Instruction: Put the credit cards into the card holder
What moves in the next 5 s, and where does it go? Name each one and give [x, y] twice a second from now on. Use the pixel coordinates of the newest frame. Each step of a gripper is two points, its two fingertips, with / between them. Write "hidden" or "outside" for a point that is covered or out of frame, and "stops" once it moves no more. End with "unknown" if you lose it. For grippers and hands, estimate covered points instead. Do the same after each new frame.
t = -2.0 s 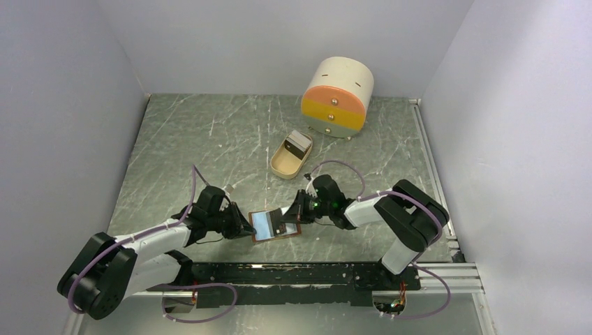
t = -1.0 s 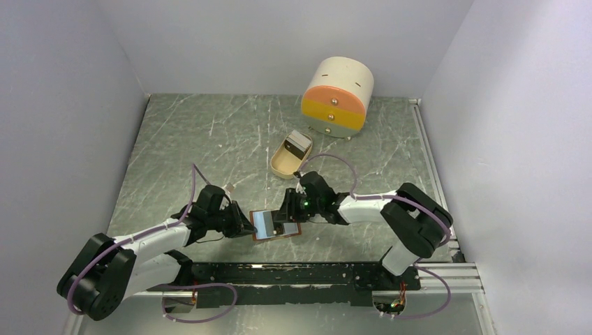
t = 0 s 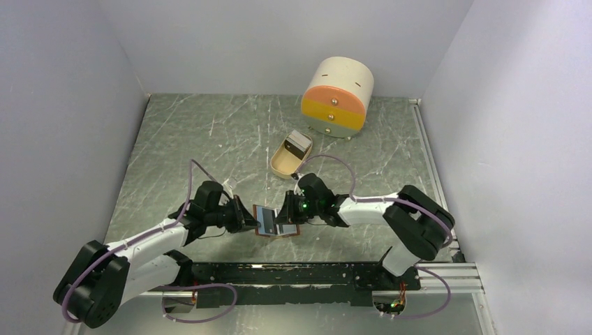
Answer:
robot's left gripper: [260, 224]/[260, 224] [261, 214]/[261, 214] [270, 215]/[270, 215] [267, 220]/[267, 220] [267, 218]/[267, 218] [266, 220]/[266, 220] [266, 221]/[266, 221] stops
robot's right gripper: [275, 222]/[277, 222] [278, 216]/[280, 216] [276, 217]/[279, 217] [292, 204]/[303, 203] [283, 197]/[295, 195] [288, 215]/[301, 211] [288, 206]/[303, 202] [288, 154]/[307, 144] [292, 151]/[306, 138] [294, 146]/[305, 133] [293, 147]/[305, 133]

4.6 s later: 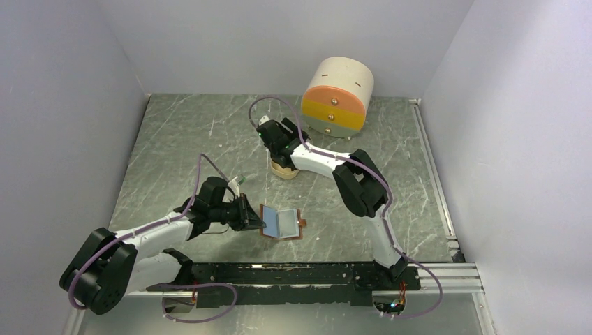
black credit card: hidden hidden hidden hidden hidden hidden hidden hidden [288, 205] [286, 211] [284, 221]
robot's right gripper: [294, 146]/[305, 133] [293, 148]/[305, 133] [295, 148]/[304, 136] [296, 146]/[303, 138] [296, 143]/[301, 137] [295, 144]/[296, 143] [287, 156]/[287, 156] [288, 159]/[288, 159] [289, 187]/[289, 187] [288, 211]/[288, 211] [286, 218]/[286, 218]

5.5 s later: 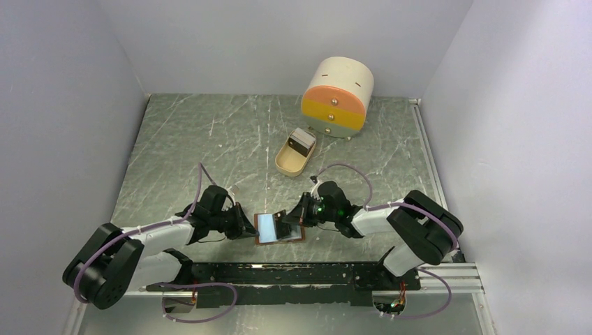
brown leather card holder: [279, 228] [280, 228] [280, 228] [281, 228] [281, 228] [281, 228] [279, 226] [276, 224] [273, 222] stops
black credit card: [282, 224] [283, 225] [283, 226] [276, 227] [272, 228] [271, 227] [269, 226] [266, 223] [264, 221] [262, 219] [260, 218]
robot's left gripper: [258, 233]/[258, 233] [258, 233]/[258, 233] [259, 233]/[259, 233] [259, 232]/[259, 232] [260, 232]/[261, 232] [260, 231]/[260, 231] [258, 231]/[258, 231] [255, 226]/[255, 226] [252, 224]/[252, 224] [251, 220]/[251, 220] [249, 217]/[249, 217]
robot's right gripper: [284, 220]/[284, 220] [282, 221]/[285, 222] [285, 219]/[291, 220] [278, 224]/[284, 225] [274, 226]/[280, 227] [281, 223]/[289, 224] [290, 222]/[302, 224] [293, 217]/[305, 215] [292, 220]/[302, 213] [288, 223]/[294, 218] [288, 223]/[289, 223]

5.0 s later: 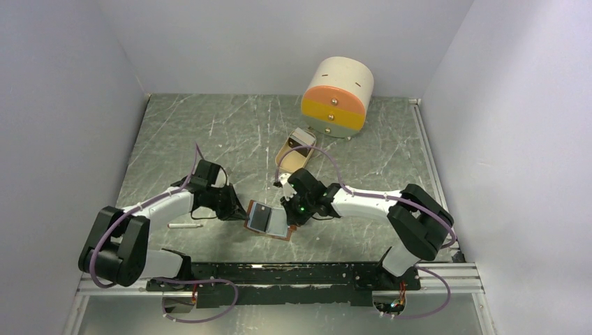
robot's left gripper: [249, 217]/[249, 217] [247, 214]/[247, 214] [243, 213]/[243, 212] [242, 210]/[242, 210] [242, 208]/[242, 208] [243, 211]/[243, 211] [255, 209]/[257, 206] [264, 209]/[267, 206] [232, 204]/[232, 204] [241, 216]/[241, 216] [261, 213]/[261, 213]
robot's right gripper: [288, 223]/[288, 223] [288, 232]/[288, 232] [285, 234]/[285, 234] [279, 237]/[282, 234] [285, 231]/[290, 229] [292, 225]/[292, 225] [292, 224]/[293, 224] [293, 219]/[294, 219] [293, 218]/[293, 218] stops

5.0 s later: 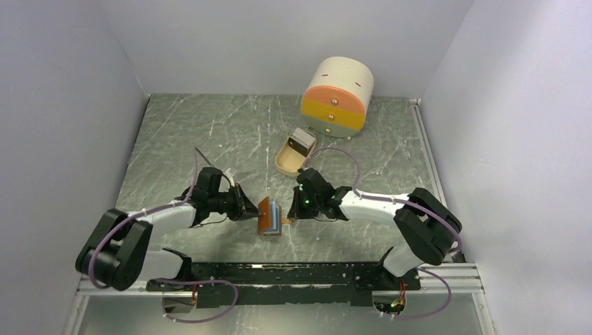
robot's right gripper: [289, 216]/[290, 216] [291, 215]/[294, 215] [294, 217]/[296, 217] [294, 217]/[295, 217] [287, 216]/[287, 216] [277, 218]/[277, 218] [275, 219]/[275, 219] [274, 221]/[274, 221] [280, 215]/[286, 214] [282, 218]/[285, 217] [281, 219]/[283, 218]

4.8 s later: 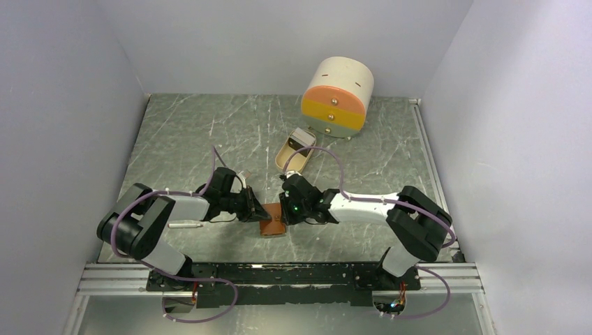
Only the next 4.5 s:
robot's left gripper: [270, 218]/[271, 218] [273, 220]/[273, 220] [271, 207]/[273, 207] [272, 214]/[273, 214] [272, 214]/[273, 214] [273, 213]/[273, 213] [268, 212]/[269, 211] [259, 215]/[260, 214] stops

